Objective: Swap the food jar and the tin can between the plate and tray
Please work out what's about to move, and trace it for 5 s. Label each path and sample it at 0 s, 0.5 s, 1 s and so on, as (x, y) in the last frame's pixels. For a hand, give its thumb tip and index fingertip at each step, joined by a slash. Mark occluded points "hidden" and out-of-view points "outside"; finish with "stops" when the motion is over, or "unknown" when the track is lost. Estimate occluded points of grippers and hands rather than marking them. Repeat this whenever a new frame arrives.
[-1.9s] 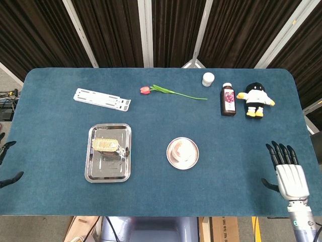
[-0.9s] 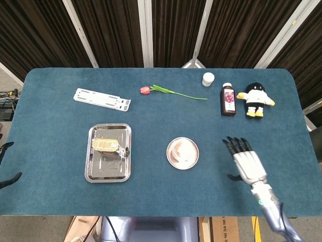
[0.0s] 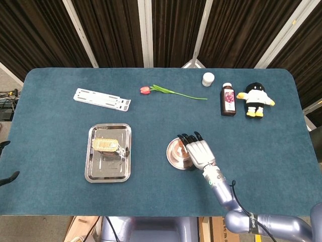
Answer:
round food jar with orange-brown contents: (182, 151) (181, 150) (170, 147) (153, 140) (148, 140) stops
rectangular tin can with gold lid: (106, 146) (106, 146) (106, 146) (106, 146) (106, 146) (106, 146) (106, 146) (106, 146) (113, 147) (133, 155) (148, 160)
left robot hand: (19, 172)/(10, 142) (19, 172)/(10, 142) (17, 172)/(8, 141) (13, 170)/(3, 140) (12, 170)/(1, 140) (40, 166)/(36, 135) (76, 161)/(80, 130) (101, 160)/(107, 136) (110, 155)/(115, 138) (129, 164)/(135, 145) (143, 169)/(150, 149)
right robot hand: (187, 168)/(178, 136) (184, 162)/(178, 135) (173, 157)/(169, 132) (156, 151)/(152, 126) (156, 149)/(148, 117) (194, 164)/(191, 130) (241, 184)/(244, 148) (246, 181)/(253, 145) (246, 180)/(255, 144) (249, 178)/(260, 142) (253, 177)/(265, 141)

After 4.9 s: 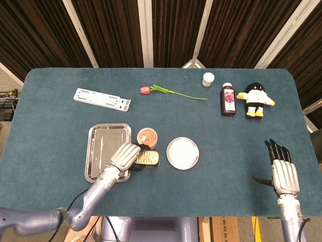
round food jar with orange-brown contents: (147, 139) (147, 138) (147, 138) (147, 138) (147, 138) (148, 138) (147, 137) (132, 131) (109, 138) (101, 145) (102, 145)
left robot hand: (143, 167)/(149, 148) (144, 175)/(153, 153) (145, 169)/(155, 145) (144, 150)/(150, 123) (143, 149)/(150, 121) (144, 150)/(150, 125) (143, 148)/(150, 130) (129, 142)/(134, 125) (106, 149)/(110, 132) (98, 155)/(102, 136) (99, 157)/(103, 128)

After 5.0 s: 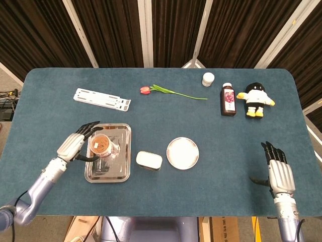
rectangular tin can with gold lid: (149, 161) (149, 161) (149, 161) (149, 161) (149, 161) (149, 161) (151, 157) (168, 146) (179, 146) (183, 150) (184, 151)
left robot hand: (99, 157)/(103, 128) (61, 159)/(58, 131) (36, 169)/(29, 141) (34, 167)/(26, 139) (32, 167)/(22, 139) (29, 165)/(18, 137) (28, 164)/(14, 137) (26, 164)/(11, 136) (27, 164)/(14, 136) (29, 164)/(15, 136) (32, 167)/(20, 138)
right robot hand: (250, 177)/(261, 143) (224, 183)/(227, 146) (183, 185)/(179, 147) (156, 181)/(152, 147) (152, 170)/(153, 148) (149, 169)/(150, 150) (151, 166)/(153, 147) (168, 156)/(172, 136) (178, 154)/(182, 136) (181, 157)/(186, 140) (190, 159)/(193, 125)

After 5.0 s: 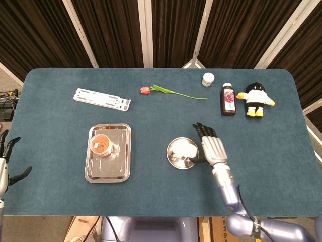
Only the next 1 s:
left robot hand: (32, 167)/(20, 138) (34, 176)/(26, 145) (37, 180)/(32, 148)
right robot hand: (190, 159)/(193, 125) (241, 171)/(247, 136) (249, 178)/(250, 144)

